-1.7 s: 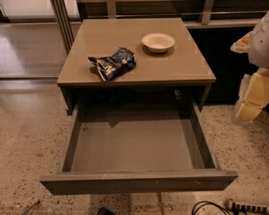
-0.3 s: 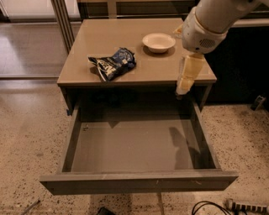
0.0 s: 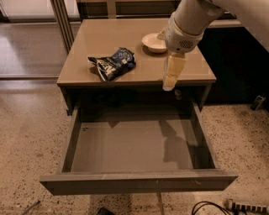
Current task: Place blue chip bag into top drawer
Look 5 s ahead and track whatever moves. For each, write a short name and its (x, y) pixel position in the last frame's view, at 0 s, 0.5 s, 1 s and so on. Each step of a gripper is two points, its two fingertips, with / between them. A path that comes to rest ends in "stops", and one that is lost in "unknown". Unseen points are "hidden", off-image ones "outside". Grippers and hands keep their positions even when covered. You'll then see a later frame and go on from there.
blue chip bag: (113, 64) (113, 64) (113, 64) (113, 64) (113, 64) (113, 64) (114, 62) (115, 60) stops
robot gripper with yellow fingers: (158, 37)/(167, 89) (155, 36)/(165, 88) (143, 33)/(156, 82) (126, 30)/(143, 76) (111, 33)/(130, 74) (106, 43)/(125, 77) (107, 52)/(119, 72) (111, 58)/(115, 64) (111, 58)/(113, 63) (109, 57)/(112, 62) (110, 52)/(113, 57)

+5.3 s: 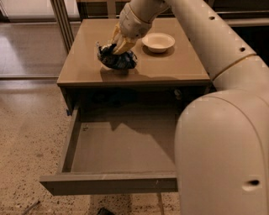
blue chip bag: (117, 58) (120, 65) (122, 80) (120, 87) (121, 104) (126, 113) (132, 121) (133, 128) (135, 136) (136, 138) (137, 139)
robot gripper with yellow fingers: (111, 47)/(113, 53) (114, 53)/(117, 60) (115, 67)/(118, 74) (114, 74)/(117, 82) (114, 91)/(117, 100) (119, 102)/(122, 110) (123, 113)/(126, 119) (128, 120)/(130, 126) (132, 126)/(133, 133) (133, 130)/(135, 136) (134, 131)/(135, 138)

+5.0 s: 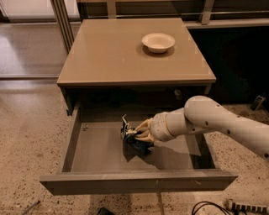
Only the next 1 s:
blue chip bag: (137, 139) (135, 141) (131, 149)
robot gripper with yellow fingers: (134, 131)/(135, 138) (135, 126)/(136, 144) (139, 110)/(141, 161)

